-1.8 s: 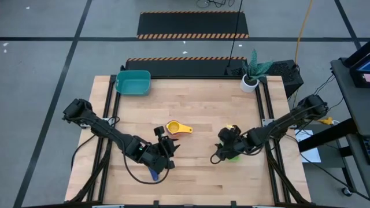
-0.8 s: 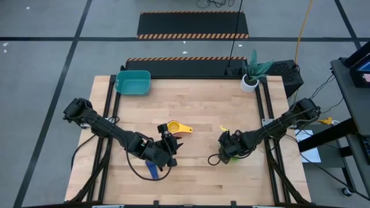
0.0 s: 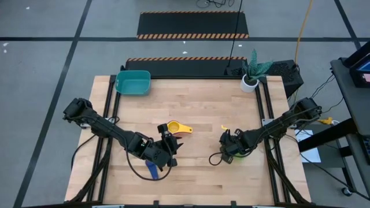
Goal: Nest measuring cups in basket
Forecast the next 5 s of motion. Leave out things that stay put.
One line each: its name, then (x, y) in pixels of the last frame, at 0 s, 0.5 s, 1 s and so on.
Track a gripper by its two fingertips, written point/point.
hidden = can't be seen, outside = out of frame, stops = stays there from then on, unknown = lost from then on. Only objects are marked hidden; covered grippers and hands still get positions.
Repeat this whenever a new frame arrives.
green measuring cup: (236, 153) (226, 155) (216, 156) (208, 160) (212, 172) (220, 182) (227, 187) (225, 186) (224, 184) (221, 181) (222, 181)
robot's left gripper: (182, 138)/(183, 143) (182, 138)/(183, 143) (181, 141)/(182, 146) (187, 148)/(188, 154) (192, 154)/(193, 159) (204, 167)/(203, 172) (215, 177)/(214, 184) (220, 176)/(218, 187) (222, 178)/(219, 188) stops
robot's right gripper: (227, 150)/(229, 146) (224, 152)/(226, 147) (212, 157)/(211, 152) (203, 163)/(201, 157) (210, 180)/(206, 173) (228, 194)/(222, 187) (237, 199)/(232, 193) (237, 199)/(232, 193) (231, 194)/(226, 187) (227, 190)/(222, 182) (229, 190)/(224, 183)

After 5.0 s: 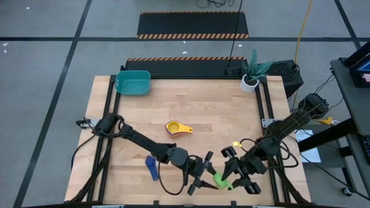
green measuring cup: (222, 181) (221, 181) (220, 180) (220, 181) (220, 182) (219, 182) (219, 182) (216, 179) (208, 167) (201, 150) (197, 134)
robot's left gripper: (222, 180)/(218, 189) (222, 180)/(217, 188) (222, 179)/(217, 188) (220, 185)/(216, 189) (220, 184)/(219, 184) (219, 185)/(219, 186) (220, 184)/(220, 184) (214, 177)/(214, 177) (201, 158)/(201, 159) (191, 143)/(191, 144) (186, 131)/(186, 131)
robot's right gripper: (229, 190)/(224, 183) (230, 191)/(225, 184) (224, 186)/(219, 178) (224, 186)/(219, 179) (224, 186)/(219, 178) (225, 189)/(218, 178) (222, 186)/(214, 171) (220, 180)/(214, 165) (212, 158)/(214, 144) (216, 148)/(221, 136) (221, 135)/(228, 126)

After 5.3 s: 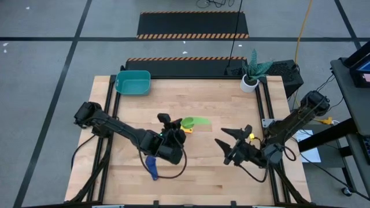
green measuring cup: (194, 122) (193, 122) (192, 124) (193, 122) (193, 124) (191, 124) (190, 122) (184, 124) (179, 124) stops
robot's left gripper: (182, 120)/(182, 120) (181, 118)/(181, 118) (181, 119)/(181, 119) (181, 117)/(181, 117) (181, 118)/(181, 118) (179, 114)/(181, 118) (160, 114)/(163, 119) (157, 117)/(159, 120) stops
robot's right gripper: (216, 138)/(222, 128) (206, 131)/(210, 123) (203, 129)/(205, 124) (203, 127)/(204, 124) (203, 127)/(204, 124) (203, 125)/(204, 125) (200, 122)/(200, 122) (195, 120)/(195, 120) (188, 120)/(188, 120) (184, 121)/(184, 121) (184, 123)/(184, 123)

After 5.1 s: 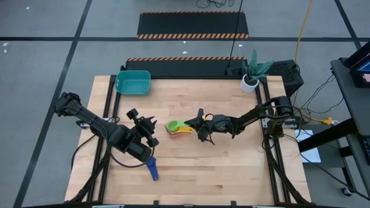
robot's right gripper: (184, 123)/(184, 123) (185, 124)/(185, 123) (185, 126)/(185, 124) (185, 127)/(184, 125) (185, 129)/(185, 126) (184, 127)/(184, 122) (184, 131)/(183, 120) (188, 133)/(187, 120) stops

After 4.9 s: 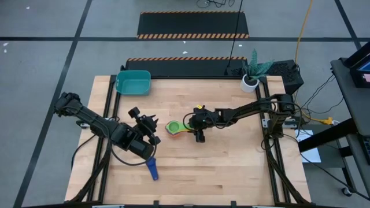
robot's left gripper: (156, 115)/(158, 118) (156, 115)/(158, 118) (163, 127)/(164, 131) (166, 146)/(167, 151) (172, 167)/(172, 172) (162, 185)/(162, 189) (158, 187)/(158, 191) (159, 179)/(160, 187) (155, 174)/(157, 180) (154, 173)/(155, 175) (153, 170)/(153, 171)
robot's right gripper: (188, 131)/(187, 125) (187, 130)/(187, 125) (186, 130)/(187, 121) (188, 139)/(189, 130) (195, 156)/(195, 146) (197, 160)/(196, 150) stops

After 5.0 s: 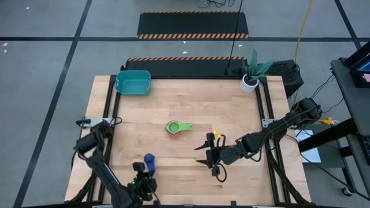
blue measuring cup: (150, 163) (160, 150) (175, 147) (182, 150) (185, 153) (185, 152) (185, 151) (191, 148) (202, 145) (207, 138) (187, 142)
robot's left gripper: (153, 170)/(153, 171) (162, 158)/(162, 159) (174, 156)/(174, 157) (180, 159)/(180, 159) (182, 162)/(182, 163) (182, 163)/(182, 164) (182, 160)/(182, 162) (174, 148)/(178, 161) (175, 143)/(179, 156) (180, 143)/(183, 152) (179, 144)/(181, 152)
robot's right gripper: (197, 160)/(195, 149) (191, 151)/(191, 140) (190, 150)/(190, 139) (187, 144)/(187, 134) (185, 147)/(184, 138) (185, 148)/(185, 145) (185, 147)/(185, 146) (188, 146)/(188, 146) (197, 146)/(197, 146) (197, 140)/(197, 140) (179, 142)/(179, 142)

